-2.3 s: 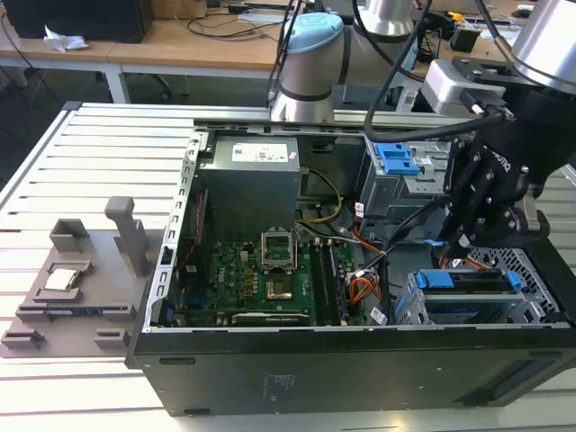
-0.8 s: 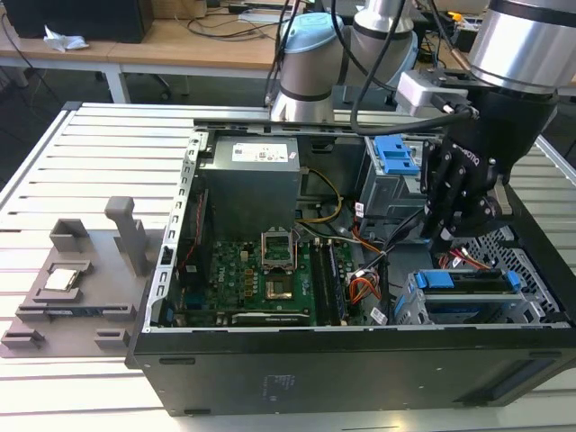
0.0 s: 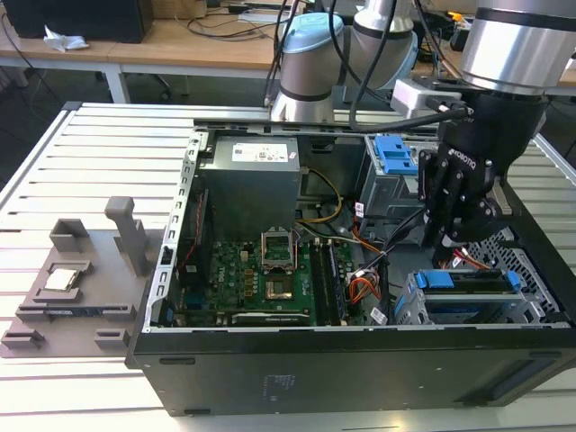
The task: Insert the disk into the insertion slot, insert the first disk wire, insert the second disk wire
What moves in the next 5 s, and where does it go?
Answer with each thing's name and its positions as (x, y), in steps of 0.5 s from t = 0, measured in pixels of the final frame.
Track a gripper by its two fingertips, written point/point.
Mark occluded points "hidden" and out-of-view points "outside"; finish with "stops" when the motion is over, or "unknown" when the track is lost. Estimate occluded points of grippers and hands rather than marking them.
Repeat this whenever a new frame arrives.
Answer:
blue SATA data cable: (431, 250) (432, 252) (432, 254) (432, 255) (434, 256) (437, 258) (440, 260) (442, 262) (445, 262) (449, 262) (452, 262)
gripper: (432, 246)/(442, 257) (432, 248)/(442, 259) (433, 248)/(441, 259) (435, 251)/(439, 256) (441, 253)/(446, 258) (448, 262)/(454, 269) (458, 272)/(464, 279) (461, 275)/(462, 276) (462, 275)/(463, 276) (467, 272)/(468, 273) (469, 271)/(470, 272)

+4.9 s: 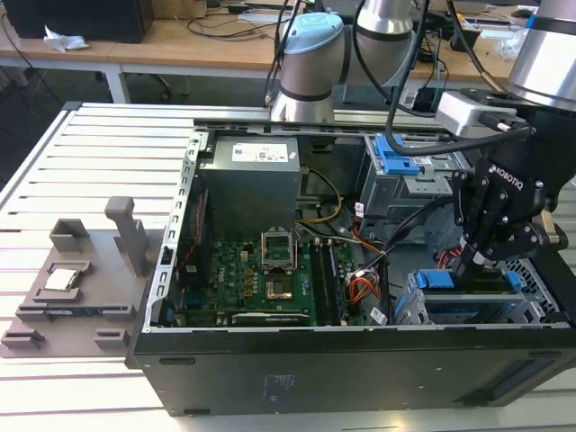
blue SATA data cable: (452, 262) (454, 261) (454, 259) (454, 258) (454, 260) (455, 262) (456, 263) (457, 262) (459, 262) (461, 263) (463, 263)
gripper: (469, 271)/(470, 272) (471, 268)/(472, 269) (470, 263)/(471, 265) (467, 262)/(468, 263) (472, 262)/(472, 263) (473, 269)/(474, 270) (471, 271)/(472, 273) (475, 259)/(480, 265) (484, 251)/(485, 252) (482, 238)/(482, 238) (485, 246)/(485, 246)

